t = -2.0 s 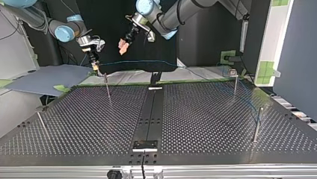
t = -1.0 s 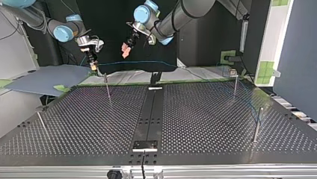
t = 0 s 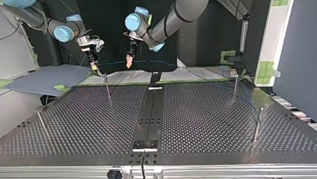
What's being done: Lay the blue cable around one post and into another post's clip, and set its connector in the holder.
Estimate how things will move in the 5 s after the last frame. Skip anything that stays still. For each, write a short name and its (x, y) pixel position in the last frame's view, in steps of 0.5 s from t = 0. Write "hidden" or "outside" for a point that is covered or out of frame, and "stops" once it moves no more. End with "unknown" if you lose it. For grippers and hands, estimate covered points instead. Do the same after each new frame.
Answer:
blue cable: (205, 79) (204, 80) (203, 80) (200, 84) (196, 87) (194, 88) (193, 89) (191, 90) stops
robot's left gripper: (129, 60) (129, 61) (129, 65) (127, 64) (124, 68) (125, 72) (126, 73) (127, 72) (127, 73) (126, 72) (123, 67)
robot's right gripper: (96, 66) (94, 66) (93, 66) (85, 69) (79, 71) (76, 73) (74, 73) (70, 71) stops

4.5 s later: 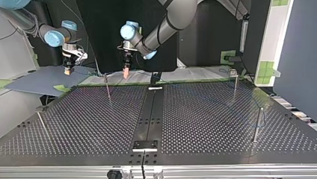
robot's left gripper: (126, 72) (123, 67) (126, 68) (127, 71) (129, 73) (130, 75) (130, 75) (126, 69) (132, 71) (136, 75) (132, 74)

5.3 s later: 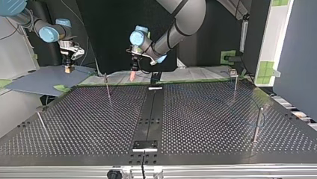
robot's left gripper: (132, 75) (135, 75) (136, 77) (137, 79) (134, 80) (133, 82) (134, 82) (127, 79) (128, 73) (141, 71) (143, 66)
robot's right gripper: (70, 69) (70, 69) (70, 69) (69, 70) (67, 72) (65, 75) stops

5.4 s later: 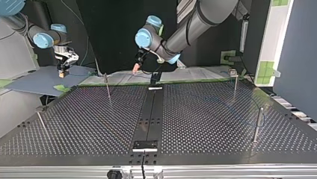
robot's left gripper: (138, 66) (126, 64) (124, 64) (124, 65) (125, 65) (125, 65) (137, 60) (149, 66) (166, 71) (183, 73) (202, 70)

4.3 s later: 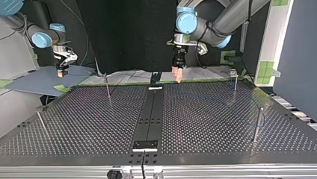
robot's left gripper: (177, 73) (194, 71) (210, 74) (239, 90) (247, 93) (247, 98) (258, 104) (259, 109) (258, 109) (258, 111) (258, 113)

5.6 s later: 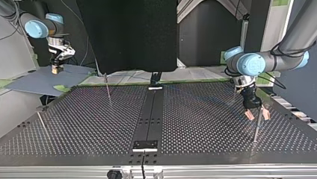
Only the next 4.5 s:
blue cable: (185, 93) (182, 94) (181, 95) (180, 96) (178, 97) (176, 98) (174, 98) stops
robot's right gripper: (58, 70) (50, 78) (42, 90) (50, 83) (46, 91) (42, 94) (35, 99) (32, 100) (36, 101) (38, 105)

